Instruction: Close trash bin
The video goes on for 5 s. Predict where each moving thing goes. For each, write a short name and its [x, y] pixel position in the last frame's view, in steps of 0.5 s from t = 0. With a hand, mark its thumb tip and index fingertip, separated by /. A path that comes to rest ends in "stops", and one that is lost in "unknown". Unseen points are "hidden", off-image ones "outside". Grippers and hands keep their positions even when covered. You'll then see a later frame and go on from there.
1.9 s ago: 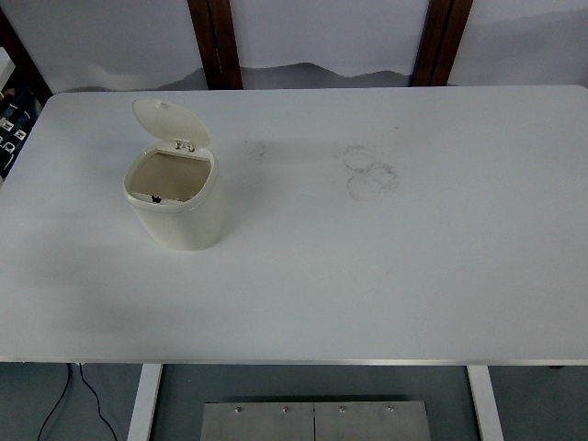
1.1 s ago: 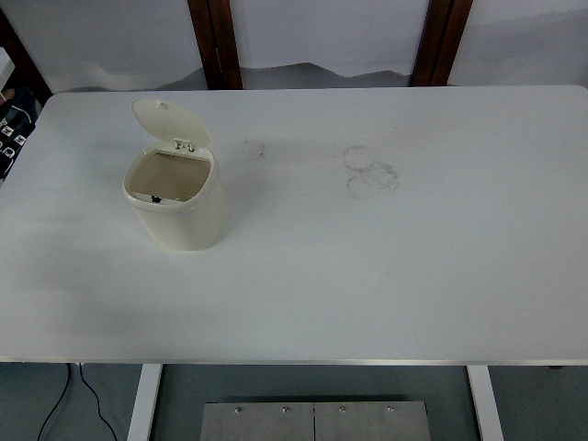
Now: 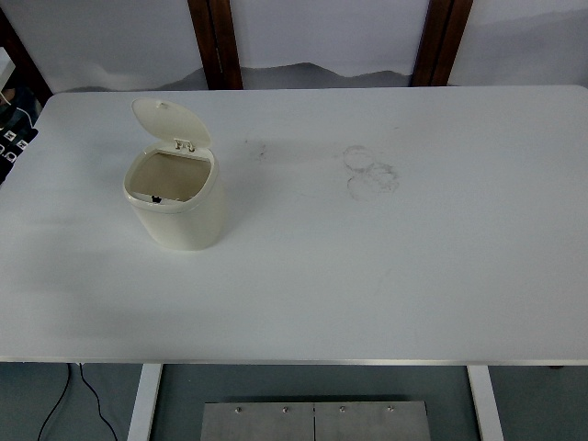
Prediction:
black and white robot hand: outside [27, 33]/[12, 24] [95, 55]/[82, 36] outside [176, 20]/[198, 0] [156, 58]/[185, 1] [150, 87]/[194, 15] [144, 103]/[189, 36] [146, 133]/[189, 71] [150, 157]/[195, 96] [149, 181]/[199, 120]

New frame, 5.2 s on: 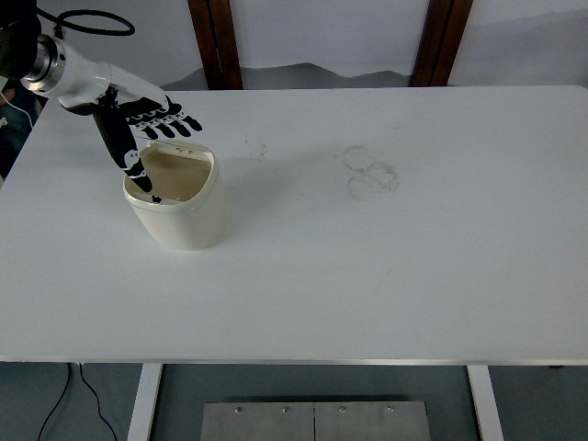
cream trash bin lid: [167, 139] [166, 151] [166, 165] [169, 171] stops
black and white robot hand: [149, 190]/[200, 129] [131, 200]/[181, 138] [129, 219]/[178, 162] [130, 230]/[180, 173] [131, 234]/[181, 178] [131, 236]/[180, 179] [131, 234]/[180, 176] [135, 204]/[184, 144] [147, 157]/[194, 94] outside outside

